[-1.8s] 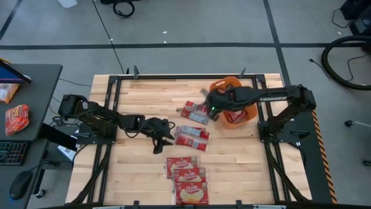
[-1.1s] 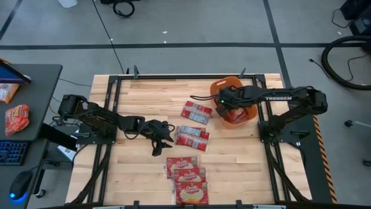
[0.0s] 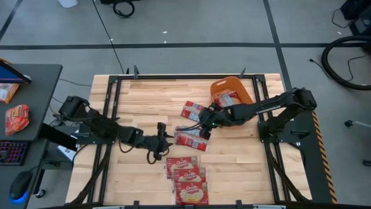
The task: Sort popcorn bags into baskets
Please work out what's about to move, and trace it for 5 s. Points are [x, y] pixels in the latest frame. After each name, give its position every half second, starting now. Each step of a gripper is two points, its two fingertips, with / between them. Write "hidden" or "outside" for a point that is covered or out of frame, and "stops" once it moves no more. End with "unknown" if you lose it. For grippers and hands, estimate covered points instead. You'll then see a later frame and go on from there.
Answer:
red popcorn bag: [181, 167] [181, 167] [181, 167] [183, 167] [185, 167] [186, 167] [186, 167] [186, 167] [187, 164] [188, 158] [190, 152]
robot's left gripper: [175, 137]/[174, 143] [179, 136]/[176, 141] [179, 141]/[176, 146] [184, 143]/[181, 149] [192, 140]/[189, 145] [183, 143]/[181, 147] [177, 156]/[175, 161] [178, 158]/[175, 164] [177, 160]/[175, 166] [177, 161]/[176, 162] [180, 145]/[179, 145]
robot's right gripper: [199, 123]/[200, 119] [198, 121]/[200, 116] [198, 123]/[200, 119] [195, 124]/[197, 120] [196, 127]/[197, 122] [198, 128]/[200, 123] [200, 135]/[201, 130] [199, 134]/[200, 130] [198, 135]/[200, 130] [198, 135]/[200, 131] [198, 138]/[199, 133]

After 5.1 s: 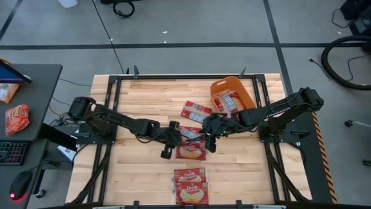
red popcorn bag: [190, 150] [192, 144] [193, 138] [198, 130] [212, 115] [226, 102] [229, 104] [229, 106] stops
robot's left gripper: [181, 143]/[181, 144] [187, 132]/[186, 133] [187, 128]/[187, 129] [186, 126]/[186, 128] [181, 130]/[180, 136] [178, 134]/[177, 139] [184, 136]/[182, 143] [183, 138]/[181, 146] [181, 139]/[179, 146] stops
robot's right gripper: [198, 138]/[199, 133] [199, 137]/[201, 131] [200, 137]/[202, 131] [201, 134]/[201, 133] [219, 113]/[220, 112] [234, 103]/[235, 103] [232, 104]/[234, 103] [229, 101]/[234, 99] [210, 118]/[212, 113] [202, 145]/[203, 140] [203, 145]/[205, 140]

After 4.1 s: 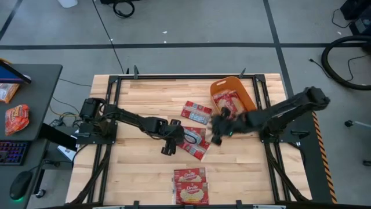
red popcorn bag: [191, 136] [192, 135] [194, 134] [194, 134] [194, 133] [194, 132] [195, 132] [195, 132] [195, 132] [196, 130] [196, 129]
red popcorn bag: [193, 146] [193, 145] [193, 144] [193, 142] [193, 141] [193, 139] [193, 139] [194, 139] [194, 137] [196, 133] [197, 131]
robot's left gripper: [180, 138]/[178, 145] [183, 141]/[180, 149] [183, 138]/[180, 145] [184, 131]/[182, 137] [184, 133]/[183, 135] [185, 129]/[185, 129] [184, 133]/[184, 134] [188, 137]/[185, 142] [190, 134]/[187, 138] [188, 133]/[188, 133] [187, 124]/[187, 124]
robot's right gripper: [207, 127]/[209, 122] [203, 145]/[204, 140] [203, 145]/[204, 140] [202, 145]/[203, 139] [201, 144]/[202, 139] [198, 143]/[199, 138] [197, 146]/[198, 140] stops

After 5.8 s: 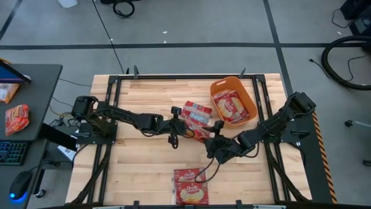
red popcorn bag: [197, 131] [204, 123] [210, 116] [217, 109] [226, 104] [231, 102] [229, 105] [226, 106] stops
robot's left gripper: [186, 123]/[186, 123] [188, 124]/[188, 124] [187, 124]/[187, 126] [184, 133]/[183, 137] [182, 137]/[181, 141] [183, 136]/[183, 140] [182, 136]/[181, 140] [182, 140]/[181, 144] [181, 136]/[180, 140] [176, 159]/[174, 163] [174, 156]/[173, 159]
robot's right gripper: [200, 137]/[203, 127] [198, 134]/[200, 125] [201, 132]/[201, 131] [221, 109]/[222, 108] [231, 105]/[232, 104] [232, 102]/[233, 102] [228, 107]/[233, 105] [209, 114]/[213, 108] [198, 131]/[200, 124] [200, 158]/[200, 151] [195, 184]/[194, 177]

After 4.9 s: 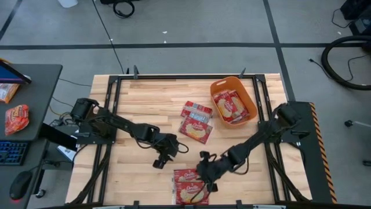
red popcorn bag: [190, 178] [190, 175] [193, 146] [193, 143] [194, 140] [194, 140] [194, 141] [192, 142] [191, 143] [189, 145] [187, 146]
red popcorn bag: [191, 193] [191, 189] [197, 156] [198, 155] [199, 154] [200, 156] [201, 157] [201, 158] [201, 158] [202, 159] [203, 163]
robot's left gripper: [175, 157]/[173, 161] [174, 158]/[172, 162] [177, 157]/[175, 161] [177, 154]/[175, 158] [183, 151]/[182, 159] [184, 150]/[184, 157] [185, 153]/[185, 157] [183, 145]/[182, 151] [180, 140]/[180, 144] [180, 142]/[180, 149] [179, 146]/[179, 146]
robot's right gripper: [197, 180]/[195, 173] [194, 181]/[194, 174] [198, 148]/[199, 142] [198, 151]/[199, 144] [206, 163]/[206, 156] [208, 158]/[209, 152] [206, 157]/[207, 150] [204, 153]/[206, 146] [203, 150]/[204, 144] [199, 148]/[199, 142] [194, 148]/[195, 142]

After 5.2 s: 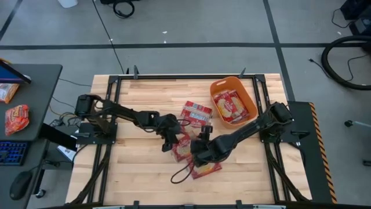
red popcorn bag: [187, 147] [189, 141] [190, 135] [196, 127] [215, 110] [227, 98] [228, 101] stops
robot's left gripper: [179, 144]/[179, 144] [180, 136]/[180, 136] [182, 132]/[182, 132] [182, 130]/[182, 133] [179, 131]/[180, 138] [180, 134]/[180, 142] [178, 141]/[177, 148] [174, 144]/[173, 151] [175, 137]/[175, 144] [176, 142]/[176, 149] [177, 149]/[176, 155]
robot's right gripper: [196, 143]/[197, 137] [197, 134]/[200, 127] [194, 137]/[197, 130] [198, 135]/[198, 134] [226, 108]/[227, 107] [231, 99]/[232, 99] [230, 103]/[234, 102] [228, 101]/[233, 98] [204, 126]/[208, 120] [202, 148]/[203, 141] [203, 175]/[203, 168]

